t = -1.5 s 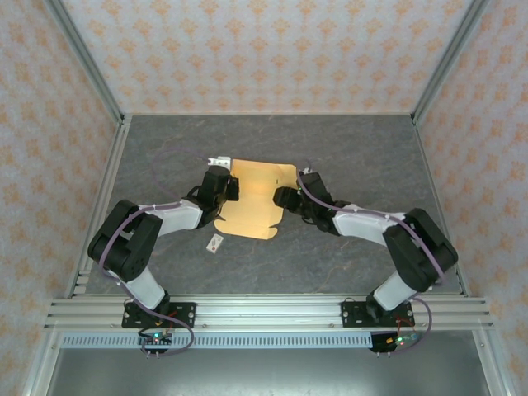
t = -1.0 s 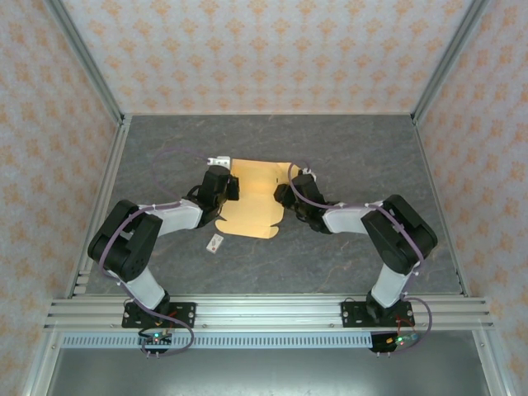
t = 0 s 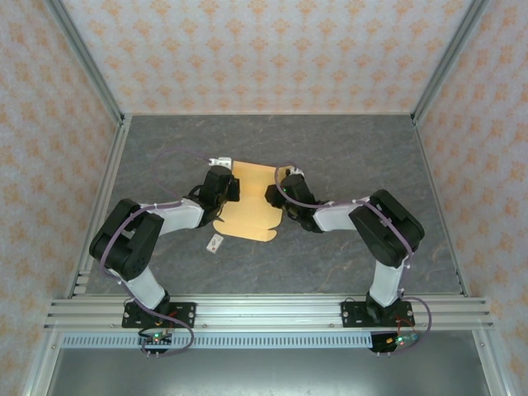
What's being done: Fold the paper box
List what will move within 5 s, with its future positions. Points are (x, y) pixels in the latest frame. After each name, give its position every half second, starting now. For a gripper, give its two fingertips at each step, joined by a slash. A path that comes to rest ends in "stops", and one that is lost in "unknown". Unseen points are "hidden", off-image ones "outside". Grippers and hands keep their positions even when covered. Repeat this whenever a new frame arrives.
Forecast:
robot's right gripper: (269, 190)/(276, 192) (262, 190)/(273, 193) (264, 190)/(278, 191) (291, 178)/(309, 177) (316, 174)/(326, 176) (300, 175)/(308, 176) (291, 183)/(298, 182) (287, 186)/(292, 184) (286, 187)/(290, 185) (285, 188)/(290, 186) (282, 180)/(288, 177)

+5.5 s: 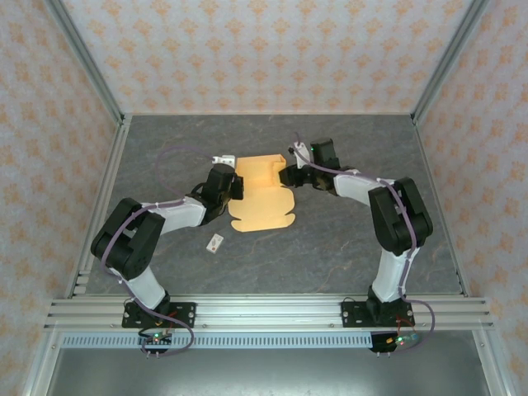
yellow paper box: (261, 193) (262, 193) (263, 192) (265, 191) (264, 193) (260, 196) (255, 201) (250, 205) (247, 212) (250, 205) (252, 204)
robot's left gripper: (236, 178)/(236, 179) (238, 176)/(238, 176) (239, 178)/(239, 178) (240, 178)/(240, 178) (239, 177)/(239, 177) (239, 178)/(239, 178) (237, 177)/(237, 177) (232, 187)/(232, 187) (231, 199)/(231, 199) (232, 198)/(235, 199) (235, 200)/(236, 200)
robot's right gripper: (279, 175)/(285, 172) (279, 169)/(284, 168) (280, 166)/(283, 166) (283, 166)/(285, 166) (282, 167)/(292, 166) (271, 171)/(291, 168) (275, 174)/(300, 170) (288, 179)/(314, 175) (291, 185)/(317, 182) (293, 187)/(319, 183) (294, 189)/(320, 186)

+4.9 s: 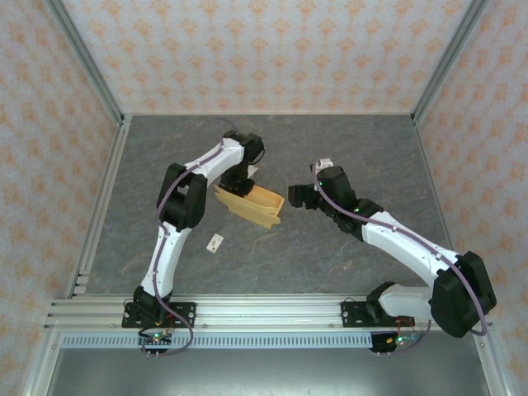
yellow paper box: (252, 204) (254, 203) (271, 200) (271, 200) (270, 200) (269, 198) (258, 200) (246, 202) stops
robot's left gripper: (235, 200)/(236, 200) (238, 196)/(239, 197) (258, 185)/(262, 191) (257, 182)/(266, 195) (262, 167)/(276, 184) (244, 138)/(264, 146) (198, 174)/(222, 174) (194, 185)/(218, 184) (216, 177)/(231, 178) (223, 177)/(226, 178) (236, 170)/(236, 171)
robot's right gripper: (294, 189)/(320, 186) (295, 190)/(320, 187) (305, 196)/(331, 196) (305, 200)/(331, 200) (300, 196)/(322, 200) (284, 195)/(299, 199) (269, 212)/(281, 216) (260, 215)/(275, 216) (272, 180)/(291, 180) (279, 182)/(298, 182) (290, 177)/(308, 179)

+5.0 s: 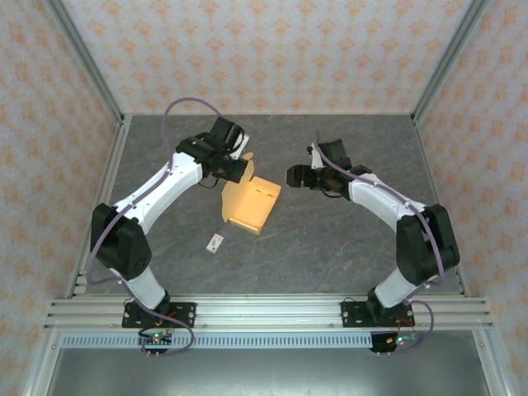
yellow paper box: (249, 200) (254, 199) (258, 198) (261, 197) (259, 197) (257, 195) (256, 194) (255, 193) (257, 195) stops
robot's left gripper: (236, 171)/(236, 171) (252, 166)/(252, 166) (255, 167)/(255, 167) (255, 166)/(255, 166) (254, 166)/(254, 166) (253, 165)/(253, 165) (251, 164)/(252, 164) (251, 163)/(251, 163) (249, 163)/(249, 163) stops
robot's right gripper: (289, 178)/(308, 179) (287, 176)/(300, 181) (283, 188)/(291, 192) (281, 195)/(288, 198) (280, 196)/(285, 197) (280, 196)/(284, 196) (281, 196)/(284, 196) (281, 196)/(283, 196) (281, 197)/(286, 195) (280, 197)/(295, 195) (284, 188)/(300, 185)

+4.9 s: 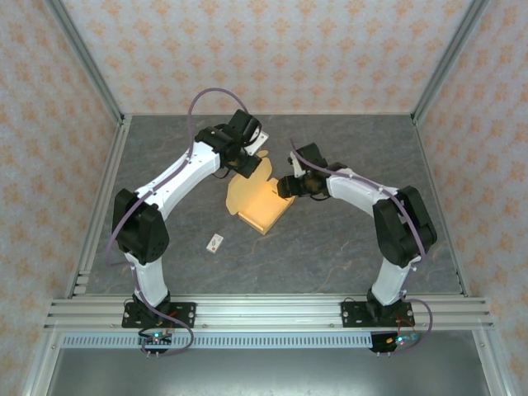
robot's right gripper: (282, 190)/(299, 188) (291, 181)/(298, 182) (287, 189)/(291, 190) (283, 191)/(286, 192) (281, 194)/(284, 194) (279, 195)/(281, 195) (278, 194)/(279, 194) (279, 194)/(279, 194) (278, 194)/(278, 194) (281, 192)/(281, 192) (281, 194)/(283, 193)

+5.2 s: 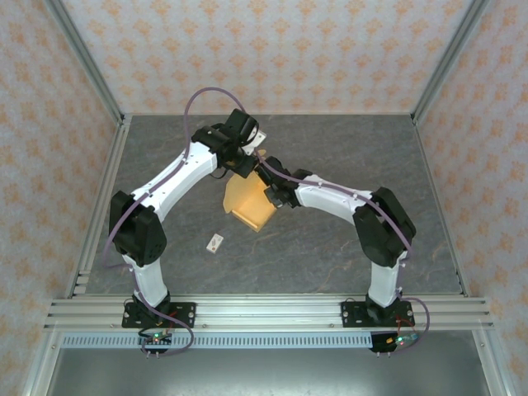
robot's right gripper: (281, 192)/(284, 190) (285, 185)/(297, 182) (273, 186)/(285, 186) (272, 189)/(278, 189) (273, 192)/(276, 191) (272, 192)/(273, 192) (273, 193)/(274, 193) (273, 192)/(274, 191) (274, 192)/(276, 190) (277, 193)/(285, 189) (278, 190)/(286, 187)

